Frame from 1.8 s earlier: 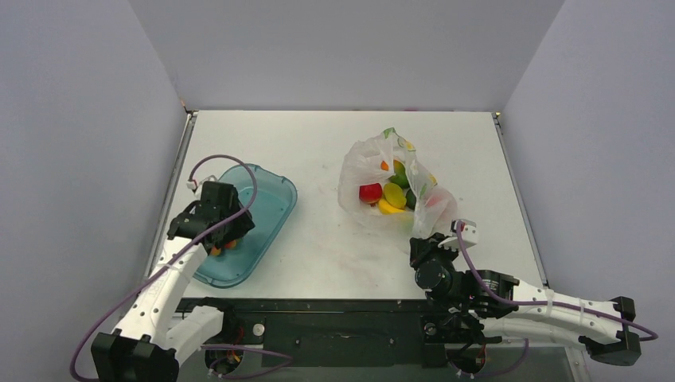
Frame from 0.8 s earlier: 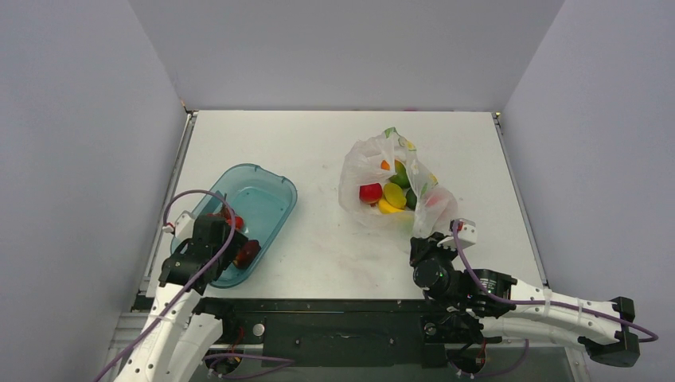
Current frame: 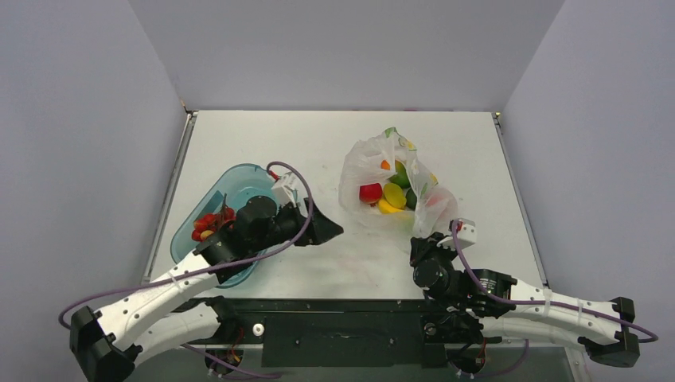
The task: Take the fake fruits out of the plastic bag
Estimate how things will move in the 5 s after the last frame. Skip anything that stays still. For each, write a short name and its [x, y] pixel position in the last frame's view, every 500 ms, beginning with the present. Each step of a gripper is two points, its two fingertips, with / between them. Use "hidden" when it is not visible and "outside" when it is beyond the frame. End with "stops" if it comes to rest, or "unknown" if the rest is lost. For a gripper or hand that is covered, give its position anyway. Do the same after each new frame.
red pomegranate: [370, 193] [370, 193] hidden hidden hidden hidden [379, 199] [383, 209] [337, 208] [274, 215] [253, 227]
robot's left gripper: [326, 227]/[341, 227] [376, 214]/[391, 219] [390, 201]/[405, 206] [368, 191]/[389, 196] [360, 184]/[380, 188] [367, 186]/[379, 189] [370, 191]/[384, 196] [377, 202]/[389, 207] [322, 199]/[334, 204] [243, 206]/[259, 204] [244, 221]/[260, 219]
robot's right gripper: [412, 238]/[412, 238] [413, 238]/[413, 238] [409, 247]/[409, 247] [406, 250]/[406, 250] [406, 250]/[406, 250] [407, 250]/[407, 250] [408, 249]/[408, 249] [410, 246]/[410, 246] stops

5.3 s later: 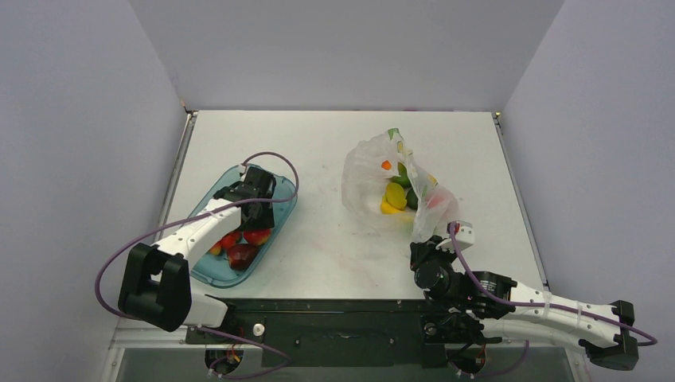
translucent plastic bag: [397, 187] [397, 187] [397, 187] [400, 187] [401, 191] [401, 197] [402, 198] [402, 200] stops
light green grapes: [408, 221] [408, 221] [408, 221] [411, 222] [413, 223] [416, 224] [417, 225] [418, 225] [420, 226] stops
robot's left gripper: [248, 227]/[264, 226] [246, 229]/[268, 226] [263, 199]/[283, 196] [379, 221]/[390, 226] [404, 202]/[413, 204] [392, 210]/[401, 212] [378, 202]/[392, 204] [382, 208]/[394, 208] [390, 205]/[392, 204] [384, 210]/[394, 208] [394, 214]/[405, 210]
robot's right gripper: [412, 243]/[412, 243] [412, 243]/[412, 243] [413, 242]/[413, 242] [415, 240]/[415, 240] [417, 242]/[417, 242] [407, 268]/[407, 268] [410, 271]/[410, 271] [411, 267]/[411, 267] stops

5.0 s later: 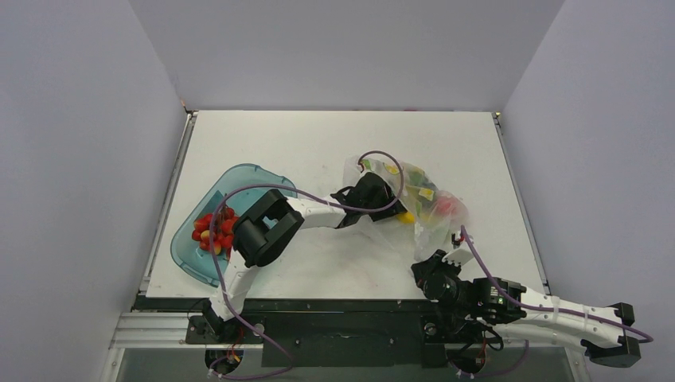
translucent plastic bag: [405, 204] [407, 196] [407, 196] [408, 196] [409, 195] [409, 194] [409, 191] stops
yellow starfruit: hidden [404, 203] [406, 205] [406, 203] [406, 202] [404, 202] [395, 201] [380, 206] [298, 184] [285, 198] [270, 213]
robot's left gripper: [394, 213]/[404, 210] [404, 187]/[416, 185] [401, 191]/[413, 191] [383, 188]/[409, 185] [395, 193]/[414, 190] [400, 197]/[412, 195] [396, 195]/[408, 194] [396, 214]/[405, 214] [293, 177]/[303, 176] [255, 197]/[268, 195] [263, 210]/[276, 208]
robot's right gripper: [412, 265]/[412, 265] [421, 260]/[421, 260] [422, 260]/[422, 260] [422, 259]/[422, 259] [423, 259]/[423, 259] [423, 259]/[423, 259] [424, 255]/[424, 255] [427, 244]/[427, 244] [432, 239]/[432, 239] stops

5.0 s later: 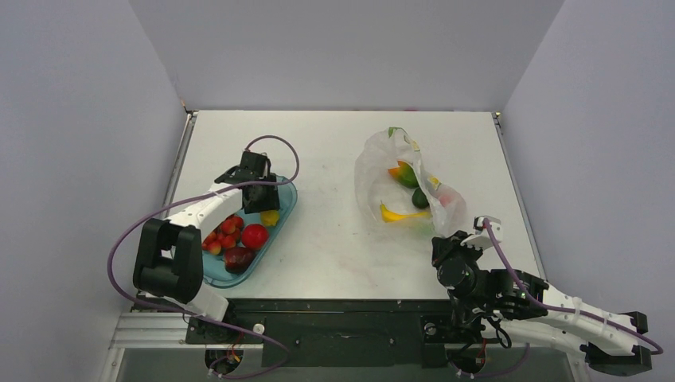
translucent plastic bag: [406, 187] [406, 187] [405, 185] [401, 186] [405, 189] [405, 192] [406, 200] [407, 205] [406, 202] stops
yellow banana: [405, 215] [405, 215] [406, 217] [408, 221] [411, 222] [413, 223] [417, 224] [412, 226] [397, 225] [402, 222] [408, 215]
small red fruit: [445, 199] [445, 199] [441, 204] [440, 205] [438, 209] [438, 210] [442, 207] [443, 206] [436, 210] stops
robot's left gripper: [263, 210]/[275, 208] [263, 213]/[284, 209] [265, 194]/[289, 189] [354, 183]/[369, 185] [403, 202]/[418, 207] [404, 210]/[419, 219] [400, 215]/[416, 229] [401, 220]/[408, 228] [395, 227]/[401, 231] [406, 223]/[412, 223] [414, 215]/[420, 214]
robot's right gripper: [433, 238]/[433, 238] [433, 238]/[433, 238] [436, 227]/[436, 227] [431, 216]/[431, 216] [429, 233]/[429, 233] [431, 237]/[431, 237] [432, 238]/[432, 238] [430, 238]/[430, 238] [442, 239]/[442, 239] [435, 239]/[435, 239] [435, 239]/[435, 239]

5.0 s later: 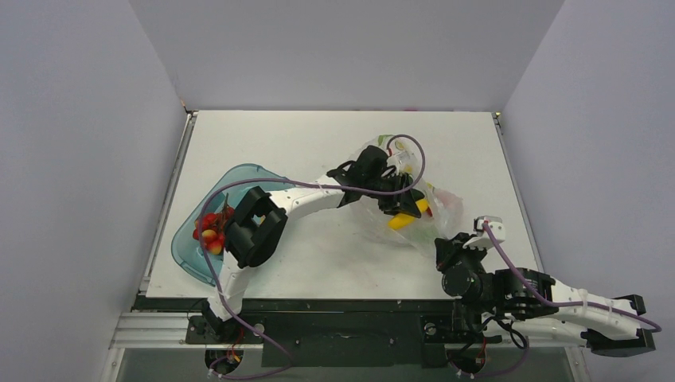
translucent plastic bag: [406, 197] [405, 196] [403, 195] [402, 193] [402, 193] [402, 193] [402, 193] [402, 193] [407, 195] [420, 200] [421, 201]
yellow banana: [408, 215] [404, 201] [361, 190] [268, 178] [266, 189] [264, 197] stops
green and orange mango: hidden hidden [399, 181] [397, 183] [397, 183] [397, 183] [397, 183] [397, 183] [400, 185] [412, 194] [413, 195]
dark green avocado: [411, 197] [410, 197] [409, 196] [407, 196] [407, 196] [407, 196] [407, 196] [407, 196] [409, 200] [418, 212] [419, 213]
small red fruit: [435, 208] [435, 208] [435, 208] [435, 208] [435, 208] [435, 208] [435, 208] [435, 208] [437, 212] [444, 226] [445, 228]
light green grapes: [425, 234] [425, 234] [425, 234] [425, 234] [425, 234] [425, 234] [425, 234] [424, 234] [424, 238] [430, 253] [430, 254]
robot's left gripper: [414, 216]/[419, 215] [415, 205]/[419, 204] [380, 183]/[384, 183] [265, 174]/[272, 170] [262, 190]/[266, 183] [262, 192]/[263, 185] [261, 199]/[260, 173] [275, 182]/[286, 160] [369, 197]/[387, 198] [404, 190]/[419, 193] [399, 172]/[416, 177]
robot's right gripper: [435, 239]/[435, 239] [438, 237]/[438, 237] [442, 236]/[442, 236] [442, 236]/[442, 236] [442, 236]/[442, 236] [442, 236]/[442, 236] [442, 236]/[442, 236] [440, 238]/[440, 238] [433, 235]/[433, 235] [444, 219]/[444, 219] [447, 219]/[447, 219]

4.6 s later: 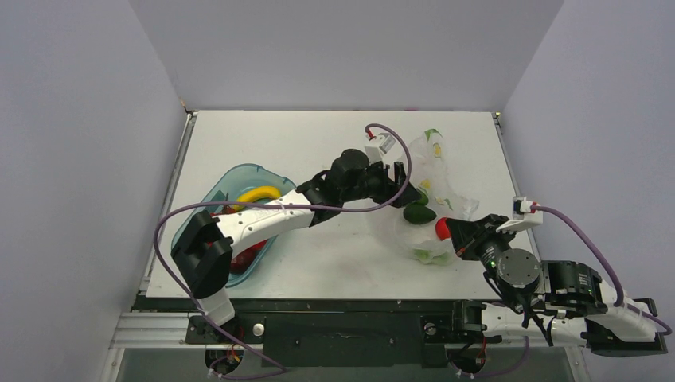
translucent plastic bag: [422, 201] [421, 201] [421, 202] [395, 206] [385, 196] [393, 201] [396, 208] [398, 215] [402, 220] [405, 225] [406, 227]
green and orange mango: [413, 195] [412, 195] [412, 195] [400, 195] [386, 187] hidden hidden [393, 198] [397, 200] [401, 202] [402, 203]
dark green avocado: [419, 213] [419, 213] [419, 213] [416, 211] [398, 206] [406, 216] hidden hidden hidden hidden hidden
small red fruit: [445, 228] [445, 228] [445, 228] [436, 219] hidden [425, 221] [426, 224] [427, 227] [433, 229] [441, 232] hidden
light green grapes: [430, 255] [430, 254] [430, 254] [426, 248] [414, 240] [416, 246] [419, 245] [423, 244] hidden hidden hidden
robot's left gripper: [403, 190]/[419, 195] [404, 173]/[420, 179] [422, 213]/[433, 217] [381, 224]/[392, 223] [391, 211]/[405, 213] [411, 223]/[424, 230] [414, 240]/[426, 251] [410, 243]/[424, 254] [423, 244]/[439, 259] [434, 240]/[449, 255] [428, 244]/[442, 256]
robot's right gripper: [444, 219]/[444, 219] [447, 219]/[447, 219] [446, 221]/[446, 221] [429, 211]/[429, 211] [411, 206]/[411, 206] [424, 215]/[424, 215] [427, 225]/[427, 225] [427, 234]/[427, 234] [424, 239]/[424, 239] stops

